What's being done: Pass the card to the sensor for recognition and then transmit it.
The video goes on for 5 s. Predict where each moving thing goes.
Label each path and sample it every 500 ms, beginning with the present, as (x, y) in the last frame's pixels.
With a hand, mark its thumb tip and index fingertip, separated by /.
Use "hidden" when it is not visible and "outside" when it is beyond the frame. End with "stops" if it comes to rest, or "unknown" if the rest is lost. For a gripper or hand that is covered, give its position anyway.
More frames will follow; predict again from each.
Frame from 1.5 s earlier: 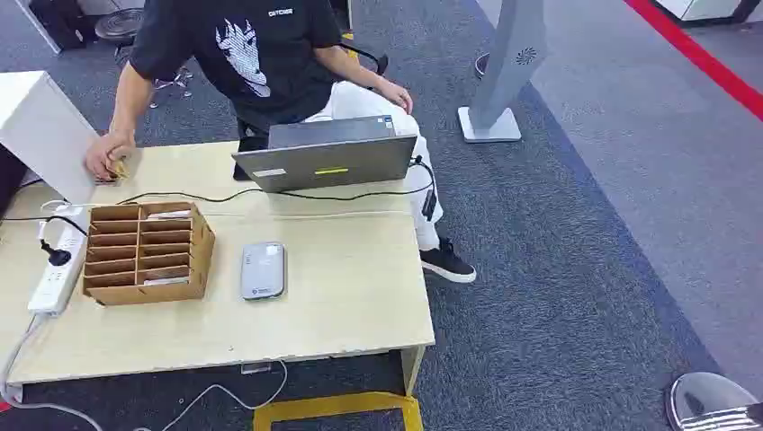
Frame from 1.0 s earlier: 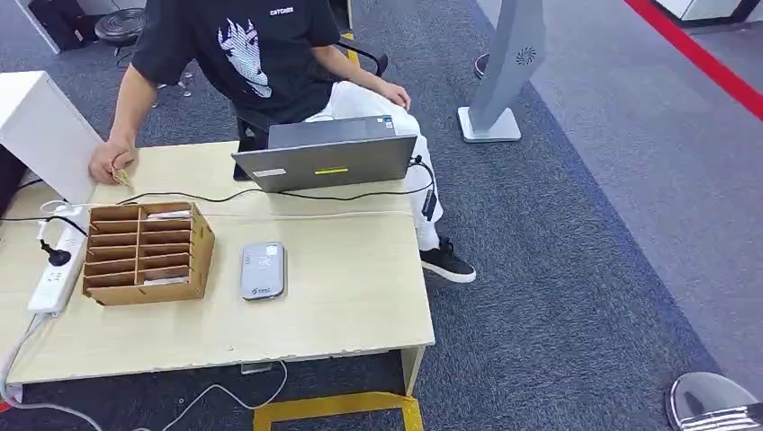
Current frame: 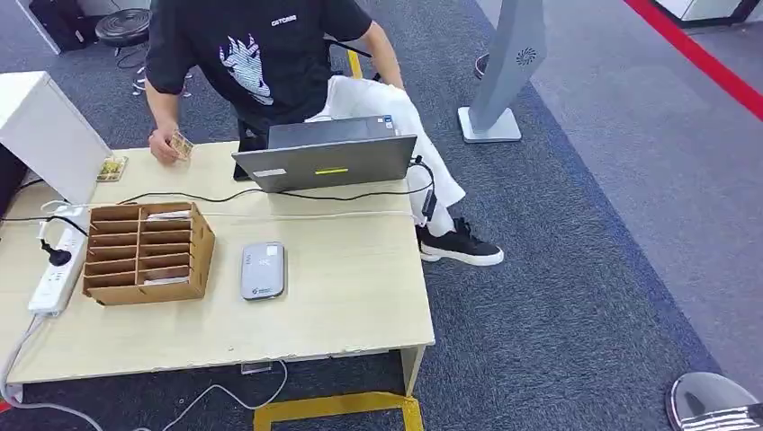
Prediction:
gold patterned card: (180, 146) (153, 141) (126, 135) hidden hidden hidden (14, 162) (143, 169) (169, 211) (184, 231) (211, 249)
wooden slotted organizer: (148, 252) (148, 252) (148, 252) (148, 252) (148, 252) (148, 252) (148, 252) (144, 252) (144, 252) (139, 252) (124, 255)
human hand on the left: (172, 142)/(176, 155) (147, 133)/(147, 143) (122, 124)/(118, 132) outside outside outside (148, 200)/(129, 211) outside (199, 174)/(194, 182) (154, 188)/(140, 196) (127, 204)/(105, 214)
five-fingered robot hand: outside outside outside outside outside outside (12, 173)/(0, 161) (129, 177)/(110, 163) (157, 214)/(143, 202) (171, 233)/(159, 222) (196, 249)/(188, 239)

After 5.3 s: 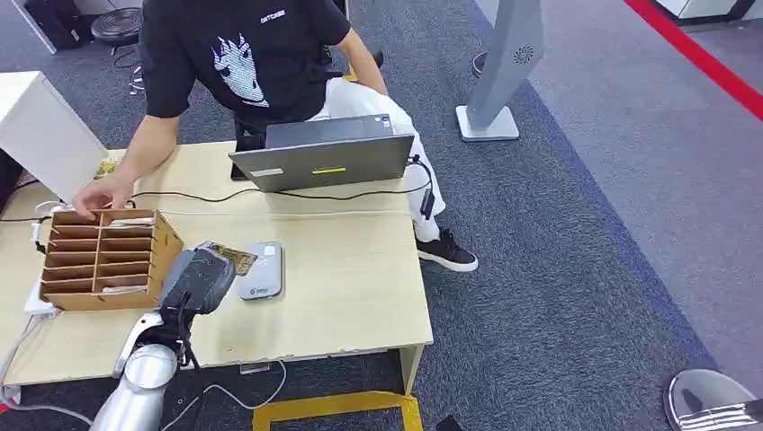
gold patterned card: (231, 257) (186, 266) (162, 265) (182, 252) (215, 246) (209, 260) (181, 258) (127, 231) (73, 204) hidden hidden
grey card reader: (262, 270) (262, 270) (249, 282) (236, 293) stops
human hand on the left: (117, 207)/(92, 218) (185, 188)/(174, 197) (236, 227)/(229, 242) (157, 253)/(149, 271) (91, 278)/(87, 292) (95, 205)/(86, 214) (103, 149)/(92, 155) (135, 153)/(124, 160) (167, 156)/(157, 165) (27, 129)/(29, 164) (93, 149)/(97, 172)
five-fingered robot hand: (217, 257)/(210, 246) (173, 267)/(164, 256) (149, 267)/(140, 256) (167, 254)/(159, 243) (197, 247)/(192, 235) (196, 262)/(191, 251) (170, 261)/(164, 250) (114, 236)/(104, 222) (57, 210)/(44, 195) outside outside

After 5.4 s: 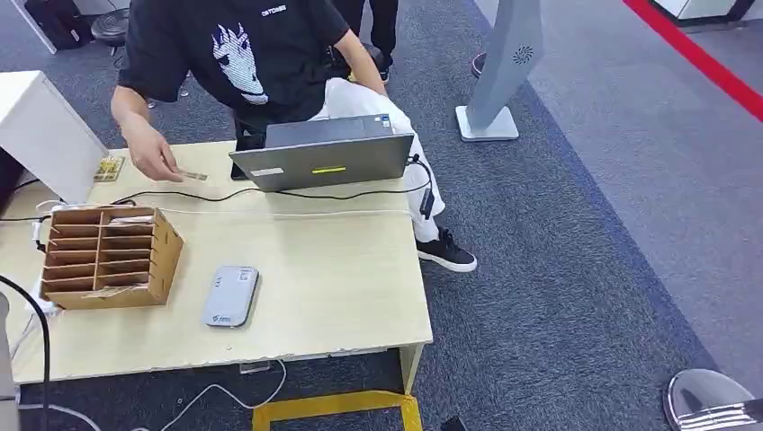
gold patterned card: (191, 175) (189, 186) (187, 196) (185, 205) stops
gold patterned card: (108, 293) (107, 293) (106, 294) (106, 296) (112, 307) stops
grey card reader: (231, 296) (239, 293) (247, 290) (254, 287) stops
human hand on the left: (178, 171)/(181, 180) (156, 184)/(146, 195) (134, 196)/(111, 210) (118, 208)/(84, 225) (121, 218)/(90, 234) (148, 193)/(132, 202) (167, 179)/(158, 185) (175, 177)/(167, 185) stops
five-fingered robot hand: outside outside outside (64, 313)/(37, 215) outside outside outside outside (73, 326)/(42, 268) (91, 326)/(62, 270) (103, 330)/(77, 276)

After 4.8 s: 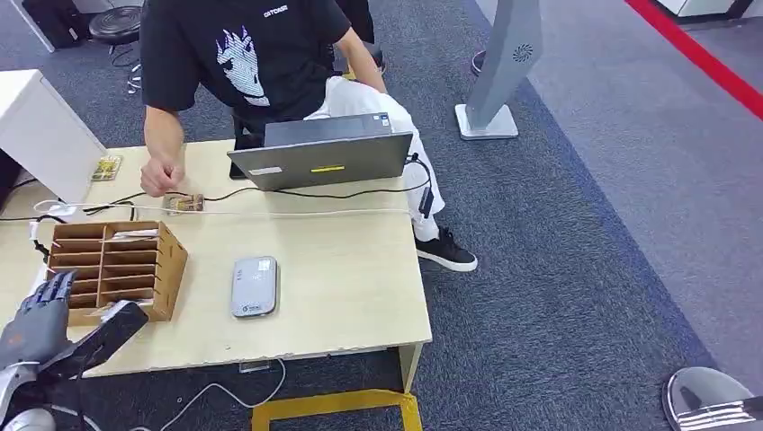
gold patterned card: (113, 310) (113, 310) (113, 310) (113, 310) (115, 308) (118, 309) (89, 294) (44, 264) hidden hidden hidden
wooden slotted organizer: (113, 273) (113, 273) (113, 273) (113, 273) (114, 275) (117, 283) (119, 290) stops
human hand on the left: (175, 180)/(168, 188) (175, 180)/(168, 188) (174, 181)/(167, 189) (168, 183)/(160, 191) (163, 186)/(156, 195) (162, 187)/(155, 195) (144, 178)/(138, 188) (83, 182)/(80, 193) (0, 223)/(0, 231) outside outside
five-fingered robot hand: (103, 326)/(74, 271) (105, 335)/(81, 283) (112, 337)/(89, 287) (115, 337)/(93, 288) (111, 328)/(95, 295) (104, 319)/(97, 307) (73, 304)/(60, 293) (20, 277)/(6, 268) outside outside outside

